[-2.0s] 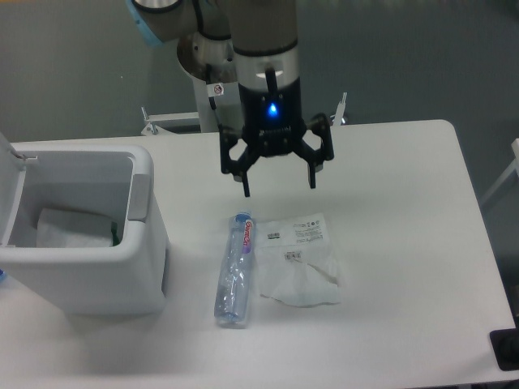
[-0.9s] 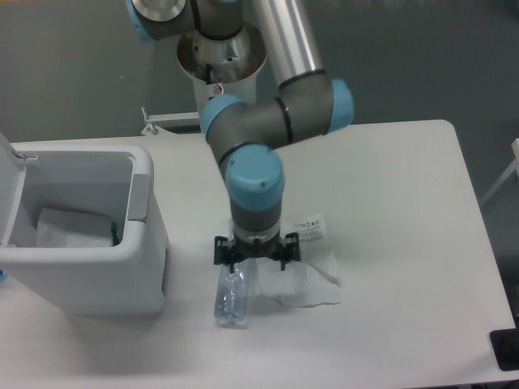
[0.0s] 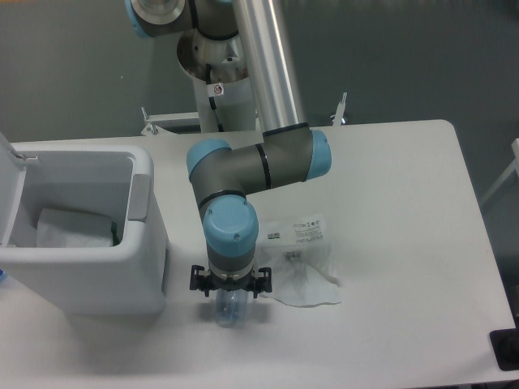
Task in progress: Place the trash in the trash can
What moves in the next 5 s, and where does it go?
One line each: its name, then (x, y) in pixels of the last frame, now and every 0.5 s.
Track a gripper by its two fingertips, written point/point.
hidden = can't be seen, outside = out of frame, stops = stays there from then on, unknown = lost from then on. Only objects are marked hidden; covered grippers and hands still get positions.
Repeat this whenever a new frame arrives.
clear plastic bottle: (235, 270) (236, 270) (237, 270) (279, 275) (232, 233) (174, 184) (81, 188) (43, 214) (45, 227) (74, 227) (109, 226)
gripper: (255, 293)/(212, 292) (249, 296)/(218, 295) (243, 296)/(224, 296) (294, 297)/(271, 298) (298, 269)/(267, 269) (199, 190)/(163, 183) (93, 199)/(58, 188) (55, 238)/(24, 226) (67, 239)/(19, 221) (107, 213)/(38, 191) (293, 202)/(237, 205)

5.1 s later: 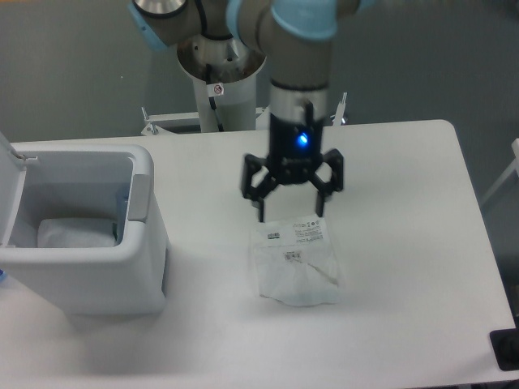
white plastic bag: (296, 262) (296, 262) (296, 262) (296, 263) (301, 269) (315, 278) (309, 279) (232, 245) (117, 194) (55, 183) (59, 203)
gripper: (315, 209)/(262, 214) (350, 236)/(303, 240) (358, 253)/(315, 252) (348, 263)/(307, 259) (325, 263)/(313, 261) (323, 256)/(323, 256) (322, 249)/(322, 249) (247, 202)/(247, 202) (126, 147)/(126, 147) (78, 161)/(78, 161) (72, 186)/(72, 186)

